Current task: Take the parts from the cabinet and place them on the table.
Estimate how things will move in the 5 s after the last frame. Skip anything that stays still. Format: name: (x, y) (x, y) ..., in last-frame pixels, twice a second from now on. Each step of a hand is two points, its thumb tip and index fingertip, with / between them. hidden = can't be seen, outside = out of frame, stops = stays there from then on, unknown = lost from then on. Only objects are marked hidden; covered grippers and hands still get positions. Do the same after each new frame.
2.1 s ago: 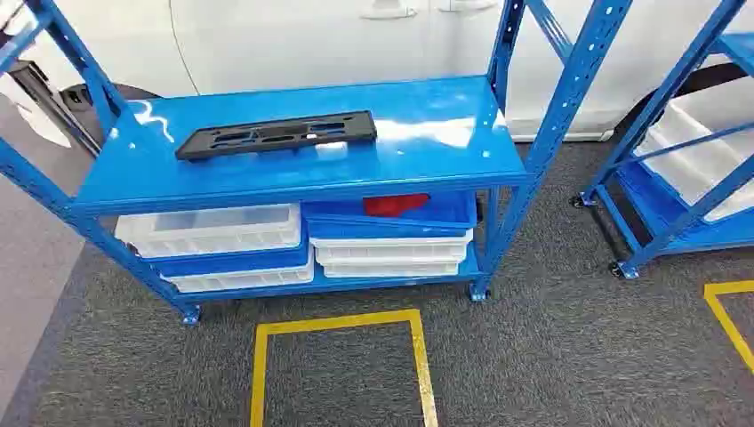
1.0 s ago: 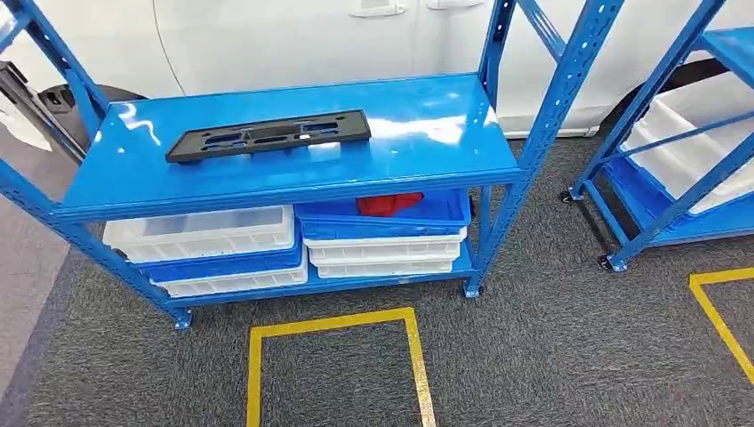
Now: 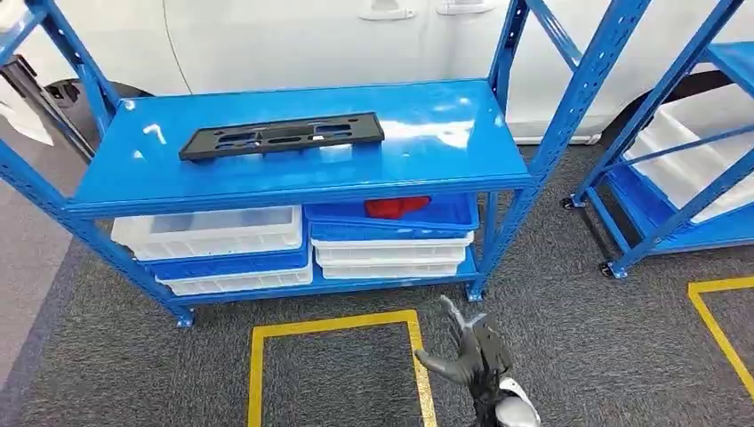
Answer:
black plastic license plate holder: (285, 136) (269, 139) (286, 137) (280, 138) (285, 138) (278, 145) (279, 152) (283, 159) (285, 169) (278, 186) (282, 205)
right robot hand: (416, 353)/(442, 297) (422, 232)/(467, 151) (346, 211)/(381, 112) (316, 234)/(304, 152) (324, 246)/(305, 177) (330, 243)/(304, 180) (321, 245)/(287, 185) (314, 245)/(275, 188) (311, 245)/(271, 190) (310, 245)/(271, 190) (303, 254)/(265, 208)

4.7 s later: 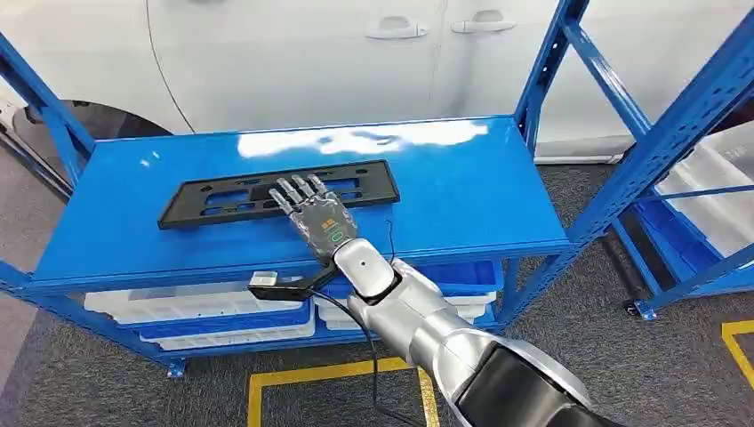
black plastic license plate holder: (282, 192) (282, 213) (291, 237) (291, 260) (295, 262) (306, 261) (284, 228) (450, 134) (488, 170) (493, 195) (491, 209)
right robot hand: (310, 245)/(271, 191) (299, 259)/(261, 219) (287, 276)/(247, 243) (282, 282)/(246, 251) (286, 282)/(266, 259) (295, 281)/(275, 261) (282, 250)/(258, 226) (477, 179)/(487, 144) (504, 236)/(510, 172) (485, 283)/(484, 217) (469, 311)/(462, 248)

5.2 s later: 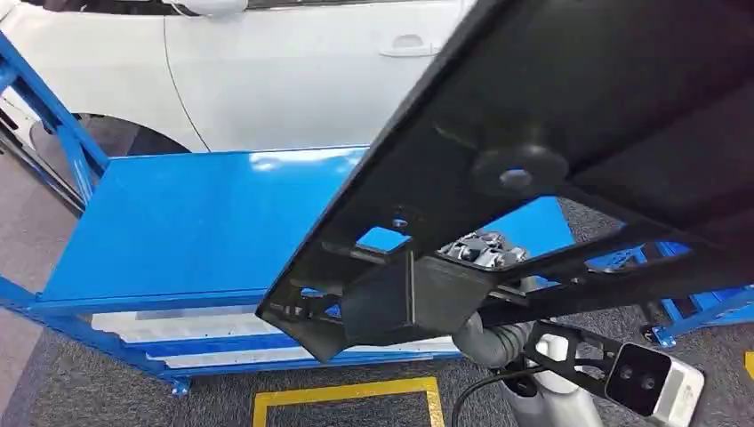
black plastic license plate holder: (489, 215) (485, 229) (485, 248) (486, 260) (489, 261) (491, 262) (493, 265) (497, 266) (502, 263) (502, 260) (508, 256)
right robot hand: (464, 321)/(454, 257) (457, 328)/(443, 262) (460, 343)/(450, 283) (463, 351)/(455, 295) (465, 350)/(459, 295) (467, 349)/(463, 295) (470, 352)/(465, 299) (474, 353)/(470, 301) (481, 352)/(478, 300) stops

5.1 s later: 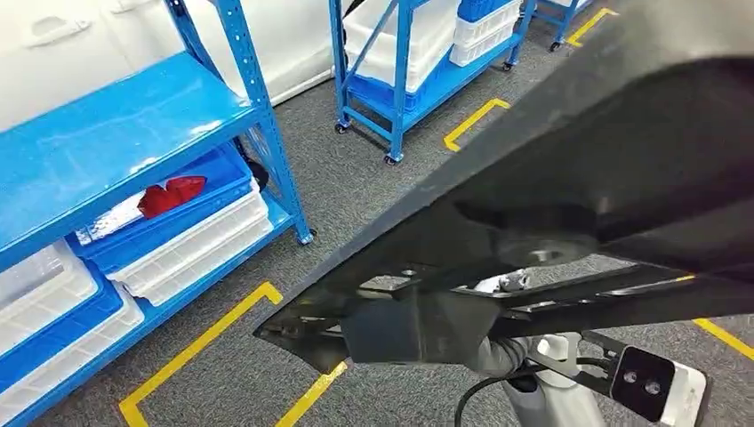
black plastic license plate holder: (509, 255) (521, 245) (529, 271) (534, 265) (520, 272) (506, 271) (504, 278) (506, 286) (511, 288) (531, 320) (552, 338)
right robot hand: (483, 347)/(477, 294) (488, 341)/(485, 285) (500, 357)/(498, 305) (505, 350)/(504, 300) (491, 355)/(490, 305) (481, 350)/(477, 300) (476, 356)/(474, 307) (477, 361)/(475, 315) (482, 362)/(477, 316) (501, 373)/(471, 320) (523, 375)/(468, 315)

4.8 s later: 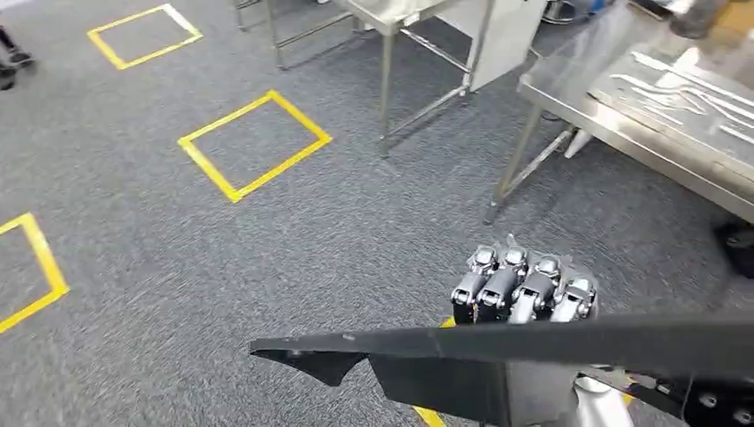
black plastic license plate holder: (549, 352) (556, 318) (558, 297) (552, 291) (543, 275) (536, 261) (530, 248) (524, 235) (530, 239) (516, 225) (481, 224)
right robot hand: (518, 383)/(464, 323) (529, 363)/(474, 302) (539, 356)/(484, 293) (538, 363)/(491, 300) (522, 361)/(500, 301) (514, 355)/(502, 297) (510, 348)/(500, 290) (506, 341)/(498, 282) (504, 347)/(502, 289) (495, 336)/(491, 277) (479, 324)/(461, 267)

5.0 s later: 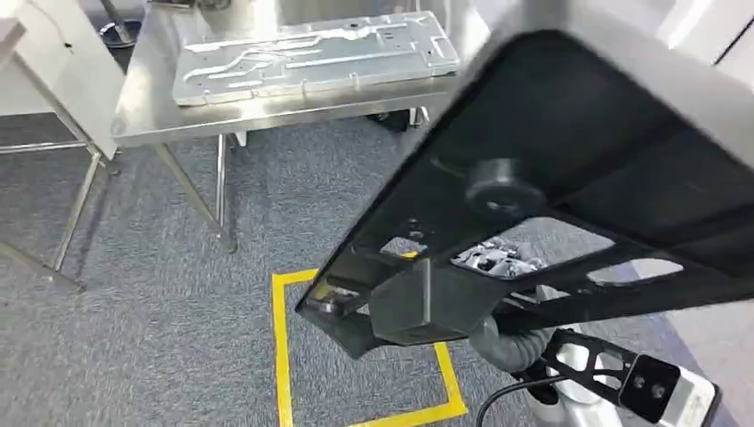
black plastic license plate holder: (481, 224) (487, 221) (493, 217) (495, 212) (481, 211) (467, 210) (462, 210) (442, 77) (348, 146) (369, 182) (392, 205)
right robot hand: (479, 324)/(461, 267) (483, 321)/(464, 262) (487, 318)/(467, 258) (487, 313)/(467, 253) (479, 307)/(462, 251) (471, 301)/(457, 250) (467, 298)/(455, 249) (485, 177)/(481, 127) (359, 183)/(325, 157) (369, 209)/(342, 187) (384, 226)/(362, 207)

